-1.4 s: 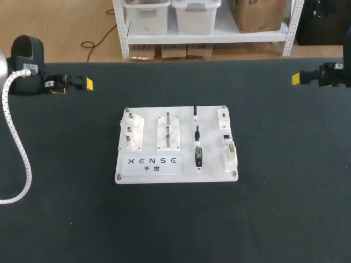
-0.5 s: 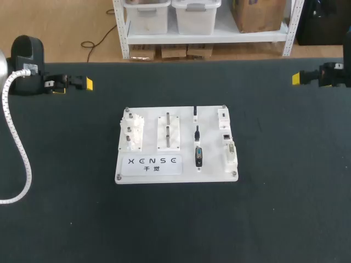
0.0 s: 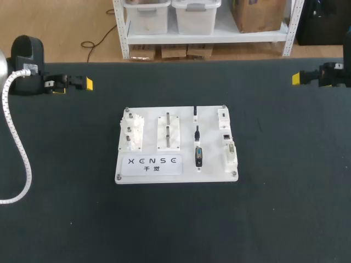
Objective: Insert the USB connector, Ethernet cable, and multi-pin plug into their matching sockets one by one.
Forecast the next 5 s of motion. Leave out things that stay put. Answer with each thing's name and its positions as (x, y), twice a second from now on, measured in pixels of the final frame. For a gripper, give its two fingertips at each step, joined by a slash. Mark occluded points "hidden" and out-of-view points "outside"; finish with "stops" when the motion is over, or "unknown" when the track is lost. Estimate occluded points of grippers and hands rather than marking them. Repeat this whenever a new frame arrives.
robot's right gripper: (295, 82)/(319, 83) (295, 82)/(319, 83) (311, 56)/(336, 61) (295, 66)/(321, 70) (277, 85)/(304, 84) (245, 97)/(274, 95) (212, 99)/(242, 94) (192, 101)/(224, 96) (187, 97)/(219, 95) (187, 97)/(219, 95) (187, 100)/(219, 99)

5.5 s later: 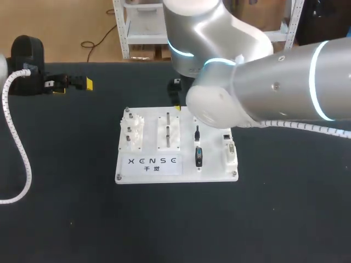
robot's right gripper: (182, 109)/(213, 107) (187, 112)/(209, 111) (195, 111)/(199, 111) (195, 109)/(198, 108) (203, 101)/(206, 101) (223, 106)/(226, 106) (224, 109)/(227, 109) (223, 111)/(226, 111) (225, 112)/(228, 112) (225, 111)/(228, 111) (200, 103)/(225, 104)

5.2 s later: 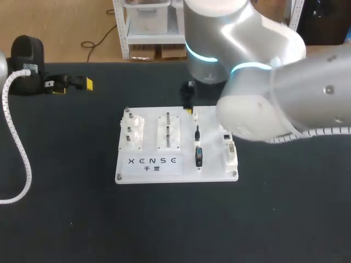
black Ethernet plug: (197, 134) (197, 134) (197, 134) (197, 133) (200, 128) (214, 124) (226, 126) (227, 128) (227, 131) stops
robot's right gripper: (194, 113)/(227, 115) (187, 134)/(219, 136) (192, 136)/(212, 138) (193, 135)/(205, 135) (196, 130)/(200, 131) (216, 124)/(221, 125) (226, 128)/(231, 128) (226, 131)/(231, 131) (226, 132)/(231, 133) (227, 134)/(232, 134) (223, 131)/(232, 132)

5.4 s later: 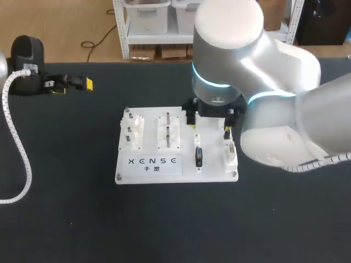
black and blue multi-pin plug: (199, 157) (199, 157) (198, 156) (198, 155) (202, 148) (215, 136) (229, 138) (233, 142) (232, 143) stops
robot's right gripper: (197, 127)/(225, 129) (186, 147)/(220, 148) (188, 156)/(208, 156) (196, 156)/(202, 156) (199, 149)/(205, 148) (212, 135)/(218, 135) (226, 135)/(233, 135) (230, 140)/(237, 140) (231, 143)/(237, 143) stops

